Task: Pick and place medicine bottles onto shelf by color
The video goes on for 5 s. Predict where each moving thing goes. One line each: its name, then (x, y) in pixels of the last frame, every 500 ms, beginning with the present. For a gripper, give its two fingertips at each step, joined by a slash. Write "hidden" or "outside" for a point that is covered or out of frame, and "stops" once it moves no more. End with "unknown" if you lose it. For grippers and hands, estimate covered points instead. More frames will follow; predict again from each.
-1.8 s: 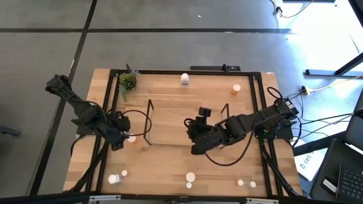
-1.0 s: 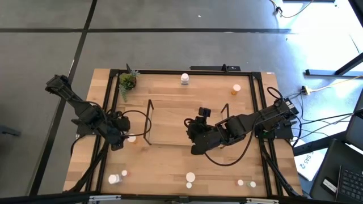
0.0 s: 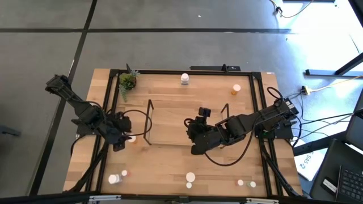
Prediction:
robot's left gripper: (132, 133)/(132, 139) (131, 132)/(131, 139) (129, 131)/(129, 143) (131, 133)/(130, 145) (131, 133)/(131, 145) (132, 131)/(132, 143) (132, 131)/(133, 143) (133, 131)/(133, 142) (133, 133)/(133, 141) (131, 133)/(132, 140) (125, 129)/(127, 136)

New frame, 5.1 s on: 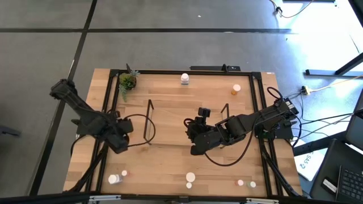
orange bottle with white cap: hidden (129, 135) (142, 136) (155, 133) (166, 131) hidden hidden hidden hidden hidden hidden
robot's left gripper: (125, 129)/(127, 137) (128, 131)/(129, 140) (141, 131)/(141, 140) (160, 131)/(159, 140) (166, 126)/(165, 134) (173, 131)/(172, 139) (179, 129)/(177, 137) (178, 133)/(176, 140) stops
robot's right gripper: (186, 132)/(187, 124) (186, 132)/(187, 124) (185, 133)/(187, 124) (191, 153)/(190, 144) (203, 160)/(200, 151) (206, 163)/(204, 153) (207, 164)/(205, 155) (205, 156)/(203, 146) stops

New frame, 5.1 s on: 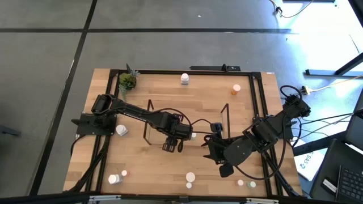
robot's left gripper: (179, 132)/(176, 140) (179, 130)/(176, 140) (178, 130)/(176, 141) (166, 129)/(165, 141) (141, 131)/(144, 143) (129, 129)/(135, 138) (119, 128)/(125, 137) (118, 128)/(124, 137) (117, 128)/(124, 136) (117, 124)/(123, 133) (117, 122)/(122, 130)
robot's right gripper: (204, 157)/(202, 147) (204, 157)/(202, 147) (203, 157)/(202, 147) (203, 157)/(201, 147) (203, 158)/(201, 148) (203, 158)/(201, 148) (203, 158)/(201, 148) (203, 158)/(201, 148) (198, 146)/(197, 137) stops

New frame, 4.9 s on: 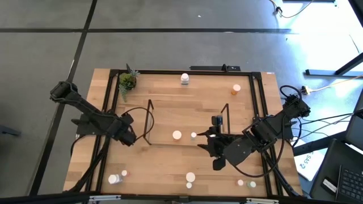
square white medicine bottle: hidden hidden hidden hidden hidden hidden hidden hidden (124, 141) (135, 140) (153, 140)
robot's left gripper: (117, 122)/(122, 130) (117, 123)/(122, 132) (118, 123)/(123, 132) (121, 127)/(126, 135) (122, 131)/(126, 140) (120, 130)/(124, 139) (121, 131)/(124, 137) (123, 135)/(125, 141) (118, 137)/(120, 143) (126, 133)/(127, 140) (150, 135)/(150, 142)
robot's right gripper: (198, 145)/(197, 136) (198, 145)/(197, 136) (198, 145)/(198, 136) (198, 145)/(198, 136) (198, 145)/(198, 135) (198, 145)/(198, 136) (198, 145)/(198, 136) (198, 145)/(198, 135) (199, 145)/(199, 135) (199, 139)/(200, 130) (198, 137)/(200, 128)

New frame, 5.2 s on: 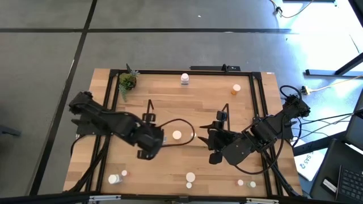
robot's left gripper: (156, 133)/(155, 141) (163, 125)/(163, 132) (162, 124)/(162, 130) (160, 130)/(160, 136) (159, 131)/(159, 137) stops
robot's right gripper: (198, 137)/(200, 128) (198, 137)/(200, 128) (199, 137)/(200, 128) (199, 137)/(200, 127) (199, 137)/(200, 127) (199, 137)/(200, 127) (199, 137)/(200, 127) (199, 137)/(200, 128) (200, 144)/(200, 134) (200, 147)/(200, 137) (200, 147)/(200, 137)

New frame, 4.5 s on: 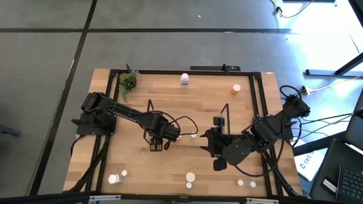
robot's left gripper: (158, 130)/(158, 138) (159, 130)/(159, 139) (158, 128)/(158, 140) (161, 123)/(161, 136) (153, 137)/(152, 151) (136, 156)/(135, 171) (128, 162)/(128, 178) (128, 162)/(129, 178) (130, 161)/(131, 177) stops
robot's right gripper: (200, 147)/(200, 137) (200, 147)/(200, 137) (200, 147)/(200, 137) (200, 147)/(200, 137) (200, 147)/(200, 137) (200, 147)/(200, 137) (199, 148)/(199, 139) (208, 161)/(207, 152) (225, 180)/(223, 171) (232, 190)/(231, 181) (235, 191)/(235, 183)

